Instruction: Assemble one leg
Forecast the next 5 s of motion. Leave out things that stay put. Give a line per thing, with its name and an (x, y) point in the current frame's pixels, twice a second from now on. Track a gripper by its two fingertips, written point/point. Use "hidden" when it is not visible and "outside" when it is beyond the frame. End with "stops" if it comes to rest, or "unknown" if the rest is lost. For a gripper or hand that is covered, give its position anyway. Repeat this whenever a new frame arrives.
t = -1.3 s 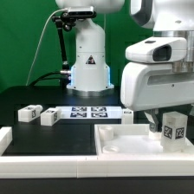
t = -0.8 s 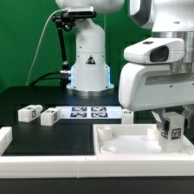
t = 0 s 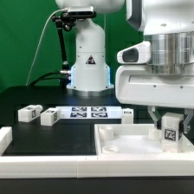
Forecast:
gripper: (164, 129)/(180, 131) (165, 128)/(178, 132) (161, 126)/(183, 134) (155, 127)/(190, 132) (157, 130)/(192, 128) (162, 132)/(191, 127) (169, 131)/(182, 128) (165, 131)/(182, 131) (162, 130)/(177, 132) (162, 128)/(174, 132) (154, 127)/(186, 133)

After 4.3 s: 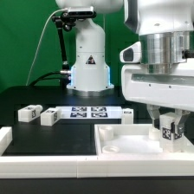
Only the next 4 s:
white table leg with tags: (172, 133) (173, 133) (174, 133) (174, 133) (173, 133) (173, 133) (170, 133) (164, 133) (161, 132)
white square tabletop: (143, 141) (143, 141) (143, 141) (143, 141) (142, 141) (142, 141) (140, 141) (135, 140) (131, 139)
gripper: (162, 129)/(175, 132) (155, 127)/(182, 133) (156, 127)/(192, 130) (160, 129)/outside (161, 130)/(190, 126) (168, 129)/(182, 127) (164, 128)/(181, 129) (156, 127)/(172, 131) (147, 126)/(173, 132)

